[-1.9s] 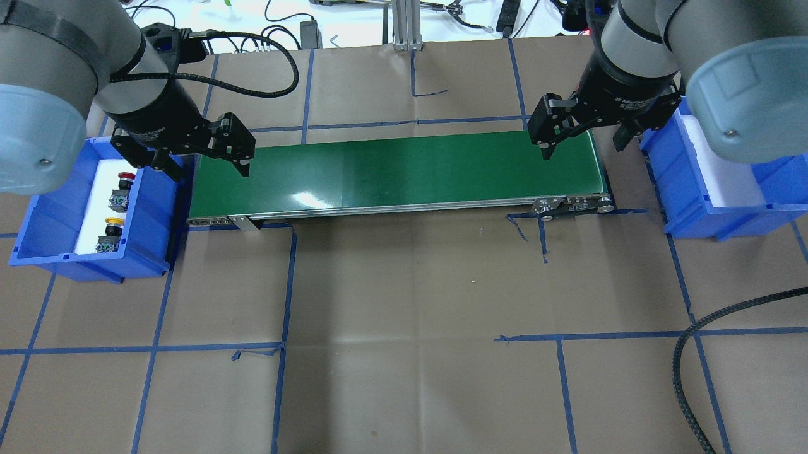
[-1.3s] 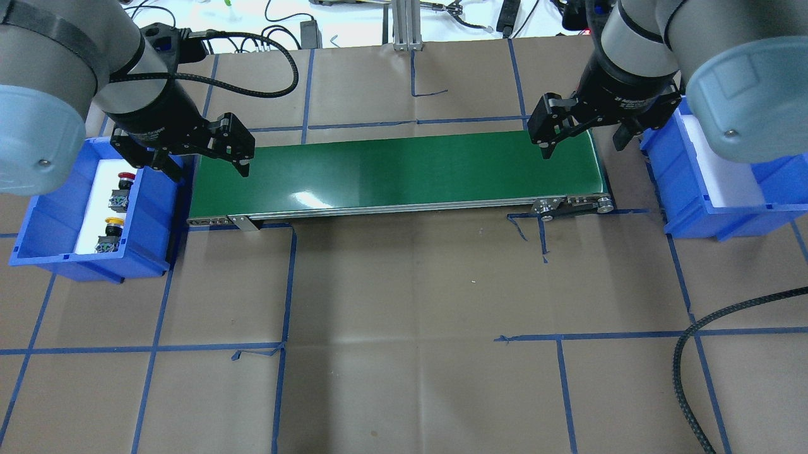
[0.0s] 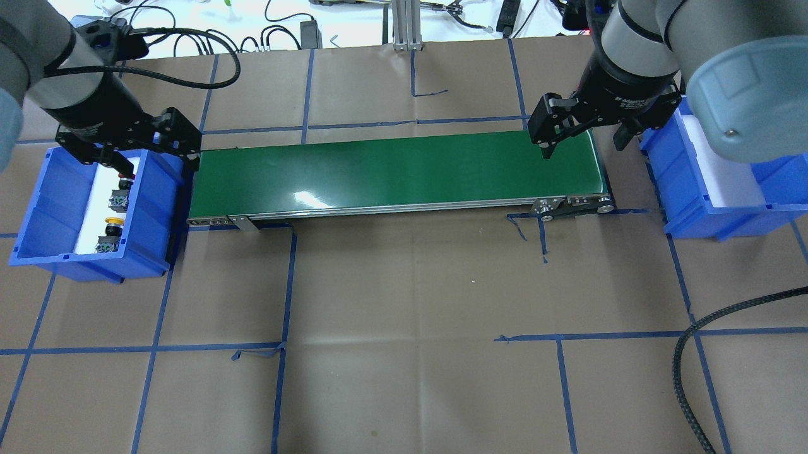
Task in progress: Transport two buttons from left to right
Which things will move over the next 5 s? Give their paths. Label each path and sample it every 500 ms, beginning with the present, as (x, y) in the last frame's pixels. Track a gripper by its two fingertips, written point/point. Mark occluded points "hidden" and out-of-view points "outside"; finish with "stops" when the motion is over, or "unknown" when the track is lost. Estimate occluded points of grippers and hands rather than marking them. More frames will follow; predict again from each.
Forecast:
yellow-capped push button: (110, 235) (110, 235) (110, 235) (110, 235) (110, 235) (110, 235) (110, 235) (110, 235) (97, 226) (74, 197) (105, 158)
robot's left gripper: (119, 172)/(179, 166) (37, 188)/(94, 184) (7, 194)/(61, 191) (26, 195)/(76, 193) (61, 209)/(106, 208) (87, 229)/(130, 228) (95, 241)/(137, 240) (103, 248)/(127, 247) (95, 241)/(115, 241) (51, 201)/(72, 200) (48, 149)/(71, 148)

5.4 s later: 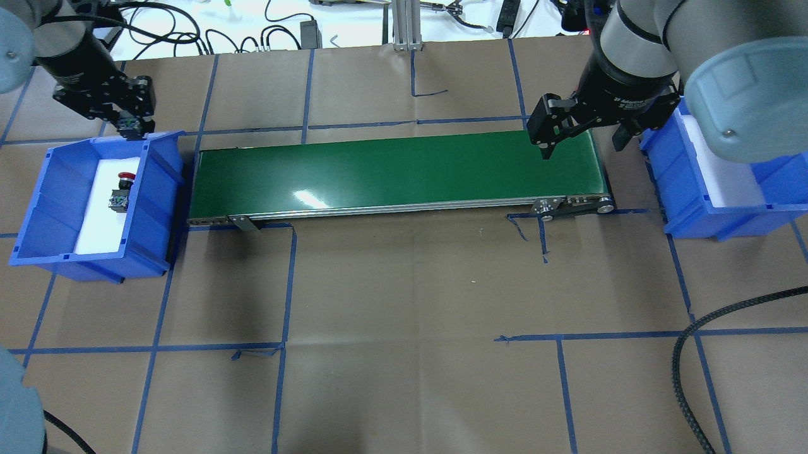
yellow-capped push button: (131, 124) (174, 138) (216, 153) (238, 161) (252, 165) (265, 168) (277, 167) (289, 167) (300, 166) (311, 164) (321, 163)
robot's left gripper: (123, 130)/(146, 128) (195, 143)/(217, 141) (219, 160)/(240, 159) (233, 176)/(252, 174) (242, 177)/(264, 175) (212, 141)/(258, 137) (175, 92)/(227, 87) (102, 90)/(153, 87) (40, 116)/(87, 115) (59, 142)/(103, 142) (81, 176)/(123, 175)
robot's right gripper: (547, 152)/(613, 145) (547, 152)/(613, 145) (547, 153)/(613, 146) (547, 153)/(613, 146) (547, 153)/(613, 146) (547, 153)/(613, 146) (547, 153)/(613, 146) (547, 153)/(613, 146) (542, 143)/(606, 136) (534, 125)/(596, 123) (533, 123)/(594, 121)

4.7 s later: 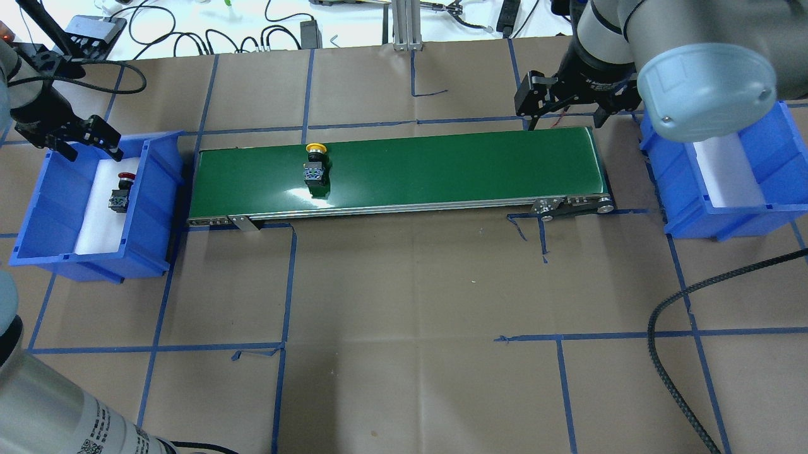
yellow-capped push button: (316, 164) (326, 163) (332, 163) (346, 162) (355, 161) (368, 161) (379, 160) (388, 159) (398, 159) (408, 158) (419, 158)
red-capped push button: (122, 192) (122, 192) (122, 192) (122, 191) (111, 182) (87, 154) (96, 137) (152, 138) (208, 140) (221, 150) (234, 159)
robot's left gripper: (73, 156)/(116, 156) (86, 185)/(128, 184) (98, 192)/(138, 192) (111, 192)/(133, 191) (98, 175)/(117, 175) (58, 152)/(79, 152) (82, 128)/(105, 128) (163, 122)/(187, 120) (199, 141)/(222, 138) (210, 152)/(232, 149) (230, 160)/(251, 158)
robot's right gripper: (533, 124)/(594, 122) (533, 124)/(594, 122) (533, 123)/(594, 122) (533, 124)/(594, 122) (533, 124)/(595, 122) (533, 126)/(594, 124) (533, 127)/(594, 125) (532, 128)/(592, 126) (527, 130)/(585, 128) (520, 121)/(575, 119) (516, 122)/(568, 122)

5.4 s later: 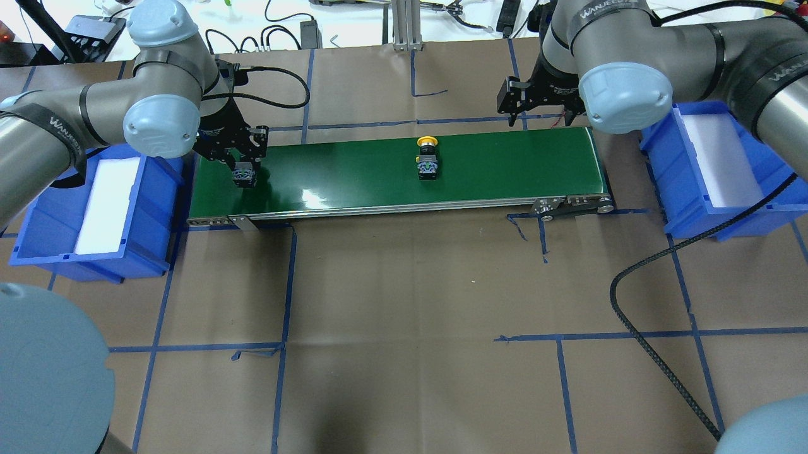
yellow-capped push button: (428, 158) (438, 157) (448, 156) (458, 155) (468, 155) (482, 154) (493, 153) (504, 153) (514, 153) (529, 148) (607, 128)
red-capped push button: (245, 168) (244, 170) (244, 173) (254, 173) (263, 172) (276, 172) (287, 171) (298, 170) (308, 169) (319, 169) (329, 167)
robot's left gripper: (235, 167)/(255, 166) (228, 173)/(248, 171) (219, 167)/(249, 164) (195, 148)/(244, 143) (194, 139)/(250, 135) (188, 152)/(249, 150) (191, 171)/(252, 167) (194, 169)/(255, 163) (191, 164)/(252, 159) (186, 162)/(248, 157) (179, 161)/(241, 155)
robot's right gripper: (514, 120)/(566, 120) (516, 135)/(568, 134) (516, 138)/(567, 138) (516, 138)/(567, 137) (514, 141)/(565, 141) (502, 140)/(550, 143) (493, 137)/(539, 142) (490, 141)/(535, 146) (492, 146)/(532, 150) (514, 149)/(535, 149) (590, 116)/(614, 115)

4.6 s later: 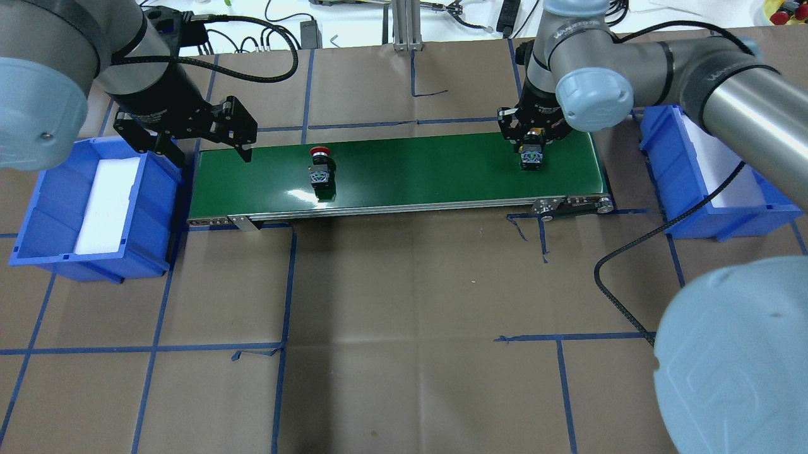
yellow-capped push button: (532, 148) (631, 125) (762, 110) (770, 129) (742, 159) (721, 179) (716, 183) stops
red-capped push button: (321, 169) (331, 167) (341, 166) (350, 166) (363, 165) (373, 164) (386, 163) (398, 162) (408, 162) (420, 161) (434, 160)
robot's right gripper: (519, 147)/(540, 147) (612, 111)/(635, 109) (750, 105)/(775, 100) (754, 130)/(776, 126) (719, 162)/(739, 159) (704, 180)/(724, 178) (700, 179)/(730, 176) (710, 151)/(757, 147) (699, 112)/(748, 106) (665, 98)/(712, 90) (630, 97)/(676, 89)

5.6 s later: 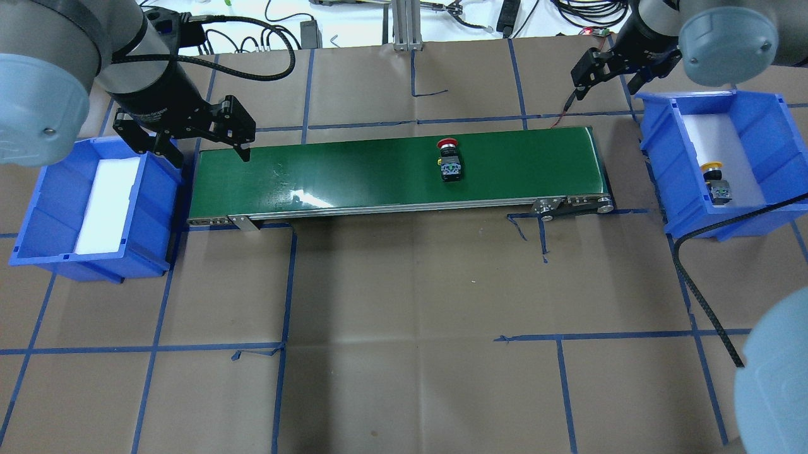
red-capped push button: (449, 159) (460, 159) (472, 158) (484, 157) (496, 157) (508, 156) (518, 156) (559, 134) (625, 115) (702, 105) (756, 97)
robot's right gripper: (584, 93)/(633, 88) (537, 107)/(589, 108) (506, 133)/(557, 137) (495, 135)/(544, 138) (487, 139)/(533, 141) (485, 148)/(530, 151) (500, 158)/(533, 158) (532, 147)/(554, 145) (625, 98)/(651, 95) (743, 91)/(769, 88) (730, 103)/(753, 99)

